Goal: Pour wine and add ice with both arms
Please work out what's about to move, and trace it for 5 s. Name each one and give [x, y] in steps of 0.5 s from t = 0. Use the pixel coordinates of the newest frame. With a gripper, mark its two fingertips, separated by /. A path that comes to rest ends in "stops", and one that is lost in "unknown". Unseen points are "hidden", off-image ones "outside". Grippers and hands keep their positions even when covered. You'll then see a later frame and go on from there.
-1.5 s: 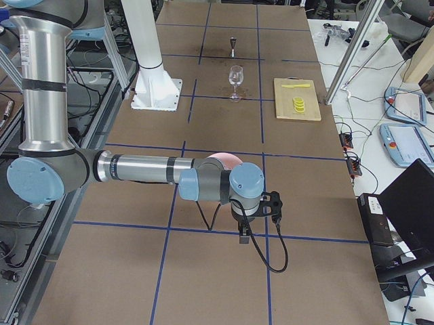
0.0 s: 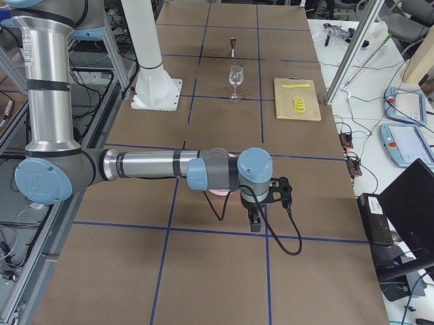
robot's left gripper: outside/[239, 0] [229, 11]/[229, 16] [220, 27]/[221, 32] [219, 36]/[220, 41] [224, 41]/[225, 47] [226, 46]/[228, 52] [229, 45]/[230, 51] [231, 44]/[232, 50] [232, 46]/[233, 52] stops
robot's right gripper: [252, 201]/[255, 226] [253, 198]/[256, 223] [253, 197]/[257, 222] [253, 192]/[256, 217] [257, 177]/[257, 202] [258, 159]/[255, 182] [256, 147]/[251, 168] stops

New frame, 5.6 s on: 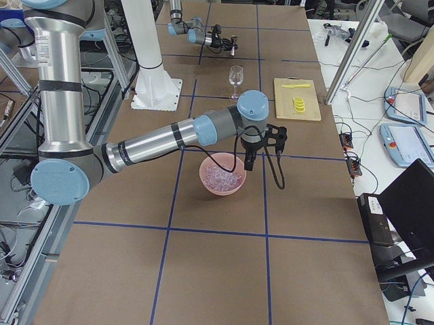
steel jigger: [233, 45] [237, 41] [241, 37] [245, 33] [246, 34] [246, 35] [245, 39] [241, 45] [237, 50] stops
robot's left gripper: [236, 47]/[237, 48] [241, 39]/[242, 40] [245, 35]/[246, 36] [249, 34]/[249, 36] [251, 34]/[251, 36] [252, 37]/[252, 39] [249, 43]/[248, 45] [243, 49]/[242, 51] [242, 53]/[241, 56] [244, 50]/[242, 54] [244, 49]/[243, 52]

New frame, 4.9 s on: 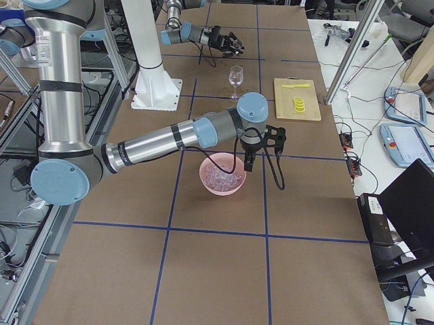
steel jigger: [238, 48] [238, 48] [239, 49] [239, 49] [239, 49] [239, 48] [239, 45] [238, 41] [238, 37] [237, 30] [237, 22]
robot's left gripper: [244, 49]/[243, 52] [245, 50]/[244, 54] [245, 49]/[244, 53] [246, 49]/[244, 52] [246, 48]/[245, 51] [246, 47]/[245, 50] [246, 46]/[245, 49] [245, 41]/[244, 45] [244, 36]/[243, 40] [243, 35]/[242, 38] [241, 28]/[240, 31]
robot's right gripper: [253, 146]/[249, 167] [253, 147]/[249, 168] [252, 147]/[249, 168] [252, 147]/[249, 168] [252, 147]/[249, 168] [252, 148]/[249, 169] [252, 148]/[248, 169] [252, 148]/[250, 168] [245, 147]/[243, 166] [243, 146]/[241, 164] [242, 146]/[240, 164]

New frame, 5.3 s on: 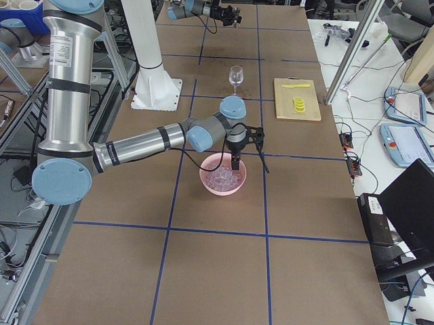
steel jigger: [237, 17] [237, 16] [237, 16] [237, 16] [237, 16] [237, 18] [236, 22] [235, 29] [234, 35] [234, 38] [233, 42]
clear ice cube: [222, 178] [222, 178] [222, 178] [222, 178] [222, 178] [224, 172] [226, 164] [226, 154] [227, 147] stops
robot's left gripper: [241, 20]/[240, 22] [241, 17]/[241, 20] [242, 17]/[241, 20] [242, 18]/[241, 20] [242, 18]/[241, 21] [242, 19]/[241, 22] [241, 24]/[241, 26] [239, 31]/[239, 33] [237, 42]/[236, 43] stops
robot's right gripper: [238, 150]/[237, 168] [229, 158]/[227, 175] [223, 163]/[222, 178] [223, 167]/[221, 180] [223, 169]/[222, 181] [224, 172]/[223, 176] [228, 160]/[228, 164] [229, 148]/[229, 152] [230, 140]/[229, 145] stops

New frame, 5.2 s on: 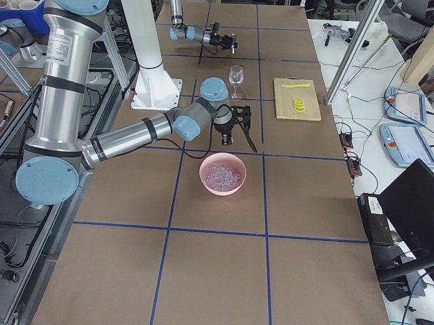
clear ice cube: [227, 144] [227, 144] [227, 144] [229, 141] [230, 139] [231, 137] [232, 134] [233, 131] [234, 120] [235, 104] [234, 87]
robot's left gripper: [236, 45]/[236, 47] [236, 46]/[236, 48] [236, 46]/[236, 48] [236, 45]/[236, 49] [235, 46]/[235, 51] [234, 45]/[233, 53] [233, 46]/[231, 53] [230, 45]/[227, 52] [223, 43]/[220, 49] [213, 38]/[209, 43] [208, 37]/[205, 42]
robot's right gripper: [230, 139]/[230, 143] [230, 139]/[230, 144] [230, 139]/[230, 144] [230, 138]/[230, 142] [233, 133]/[233, 138] [233, 132]/[233, 137] [233, 130]/[233, 135] [235, 126]/[235, 131] [237, 115]/[237, 120] [236, 99]/[237, 103] [236, 80]/[236, 84]

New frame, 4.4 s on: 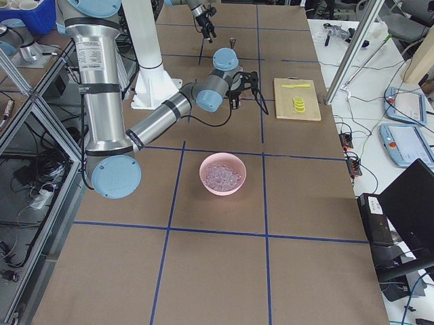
clear ice cube: [235, 108] [234, 91] [233, 78] [232, 73] [231, 70] [233, 69] [234, 69] hidden hidden hidden [236, 79]
robot's left gripper: [216, 39]/[212, 44] [208, 37]/[205, 42] [210, 34]/[207, 40] [217, 24]/[213, 30] [227, 11]/[221, 18] [230, 5]/[225, 12] [231, 4]/[225, 12] [233, 1]/[227, 8] outside/[231, 3] outside outside
robot's right gripper: [237, 103]/[237, 108] [237, 83]/[237, 88] [235, 71]/[235, 76] [234, 69]/[234, 73] [232, 66]/[232, 70] [234, 64]/[234, 68] [236, 64]/[236, 68] [239, 58]/[239, 72] [252, 69]/[251, 84] [260, 99]/[264, 115] [267, 134]/[274, 149]

